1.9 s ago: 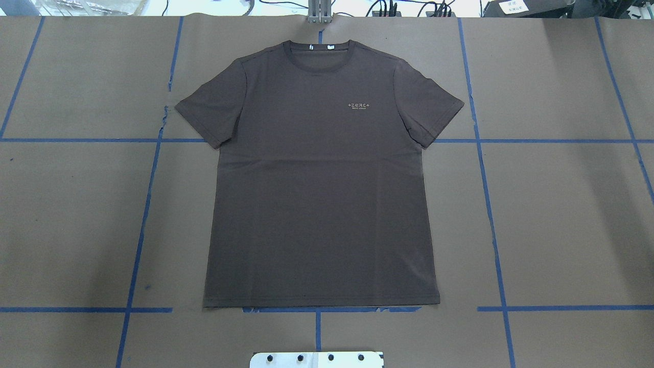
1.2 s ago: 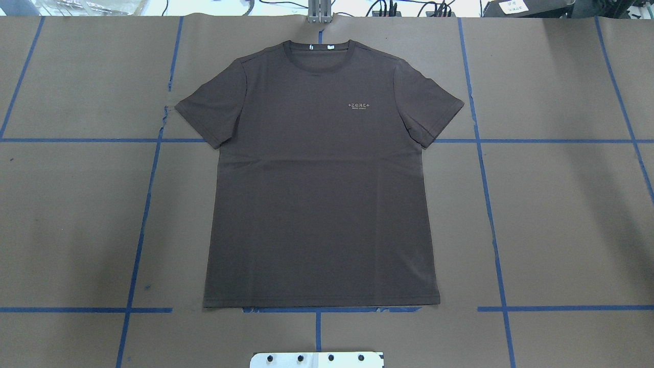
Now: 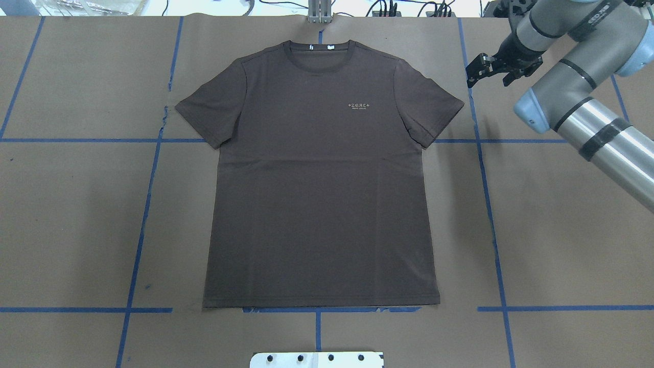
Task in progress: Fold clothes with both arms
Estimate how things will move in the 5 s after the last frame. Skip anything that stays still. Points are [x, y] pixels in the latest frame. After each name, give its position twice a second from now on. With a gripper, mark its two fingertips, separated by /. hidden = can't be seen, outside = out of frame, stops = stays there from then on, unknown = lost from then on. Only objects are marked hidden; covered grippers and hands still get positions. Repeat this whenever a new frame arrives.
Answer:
robot's left gripper: outside outside outside outside outside outside outside outside outside outside [100, 79]/[139, 79]
robot's right gripper: [468, 87]/[501, 85] [446, 97]/[479, 95] [441, 102]/[473, 99] [445, 105]/[471, 102] [452, 106]/[460, 105] [444, 97]/[445, 97] [413, 78]/[414, 77] [369, 90]/[370, 90] [354, 99]/[359, 98] [354, 92]/[385, 90] [400, 86]/[438, 87]

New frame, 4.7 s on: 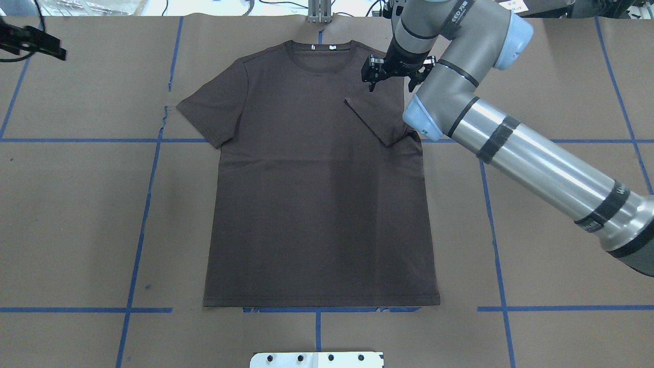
robot's left gripper: [21, 51]/[64, 56] [136, 94]/[171, 92] [164, 104]/[197, 102] [166, 103]/[197, 102] [168, 104]/[195, 103] [170, 103]/[196, 102] [174, 104]/[196, 104] [181, 104]/[191, 104] [191, 103]/[191, 103] [222, 82]/[223, 82] [253, 79]/[253, 79]
robot's right gripper: [372, 89]/[408, 89] [427, 84]/[464, 85] [434, 84]/[471, 85] stops

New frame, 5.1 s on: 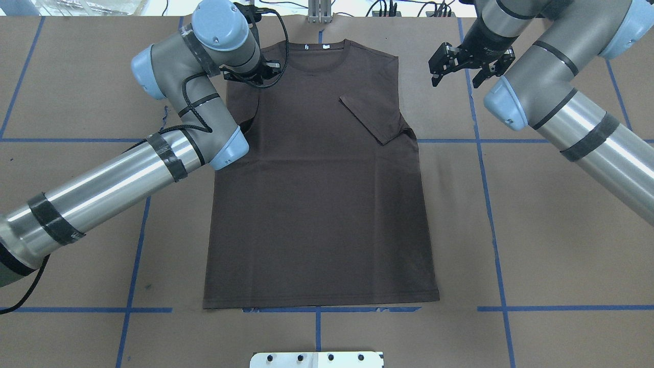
robot's left gripper: [260, 81]/[261, 81] [276, 92]/[277, 92] [279, 93]/[279, 93] [282, 89]/[286, 89] [270, 89]/[301, 85] [238, 110]/[272, 106] [174, 135]/[211, 132] [157, 140]/[198, 138] stops
robot's right gripper: [434, 85]/[472, 86] [436, 85]/[473, 86] [436, 85]/[474, 86] [436, 85]/[474, 86] [438, 86]/[475, 87] [450, 123]/[489, 127] [424, 201]/[463, 209] [413, 256]/[451, 263] [411, 276]/[449, 282] [416, 282]/[445, 286] [428, 286]/[430, 286]

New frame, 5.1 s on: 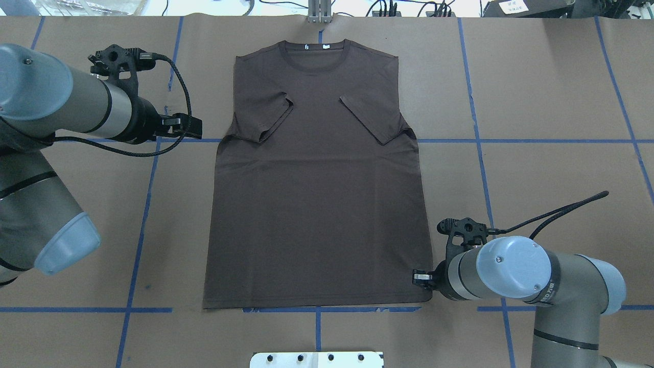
dark brown T-shirt: [319, 182] [318, 182] [318, 182] [317, 182] [317, 182] [317, 182] [317, 182] [317, 185] [325, 217] [322, 249] [321, 231]
robot's left gripper: [157, 135]/[199, 134] [159, 158]/[200, 151] [196, 242]/[234, 225] [192, 288]/[228, 270] [189, 311]/[225, 292] [196, 310]/[222, 296] [205, 306]/[212, 303] [206, 305]/[207, 305] [198, 335]/[199, 334] outside [187, 329]/[188, 328]
robot's right gripper: [428, 285]/[429, 285] [423, 285]/[424, 285] [420, 279]/[421, 279] [417, 277]/[418, 277] [414, 276]/[415, 277] [414, 275]/[415, 275] [415, 272]/[416, 272] [419, 275]/[420, 275] [448, 305]/[449, 305] [464, 328]/[466, 328] [450, 273]/[451, 274]

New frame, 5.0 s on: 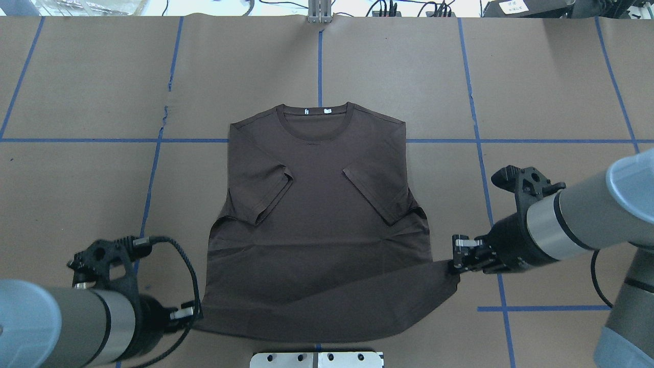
dark brown T-shirt: [321, 231] [318, 197] [317, 179] [316, 172] stops
robot's left gripper: [187, 328]/[188, 328] [190, 218]/[191, 218] [197, 145]/[198, 144] [199, 113]/[200, 113] [196, 112]/[197, 112] [205, 108]/[206, 108] [207, 107]/[214, 105] [197, 106]/[230, 99] [195, 106]/[233, 98] stops
robot's right gripper: [450, 273]/[451, 273] [432, 176]/[433, 176] [419, 113]/[419, 114] [408, 95]/[409, 96] [414, 100]/[415, 100] [409, 103]/[410, 103] [404, 111]/[413, 113] [397, 129]/[432, 136] [400, 180]/[437, 185] [399, 202]/[435, 204] [406, 210]/[428, 211]

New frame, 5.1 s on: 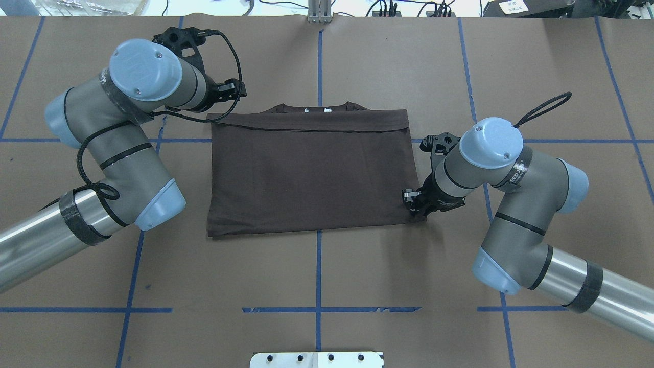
dark brown T-shirt: [317, 171] [331, 188] [367, 238] [376, 249] [376, 249] [376, 249] [376, 249] [375, 250] [371, 250] [356, 237] [330, 217]
robot's left gripper: [198, 104]/[236, 97] [200, 104]/[238, 96] [204, 111]/[242, 102] [221, 155]/[258, 143] [240, 253]/[275, 232] [244, 273]/[276, 252] [244, 274]/[274, 254] [253, 271]/[270, 259] [263, 263]/[264, 263] [247, 222]/[248, 222] [233, 148]/[233, 148]
robot's right gripper: [412, 212]/[424, 213] [432, 244]/[433, 244] [453, 343]/[455, 343] [435, 347]/[463, 350] [414, 277]/[457, 287] [409, 258]/[451, 269] [409, 256]/[451, 267] [410, 255]/[451, 267] [411, 255]/[452, 266] [412, 253]/[453, 265] [414, 248]/[455, 260]

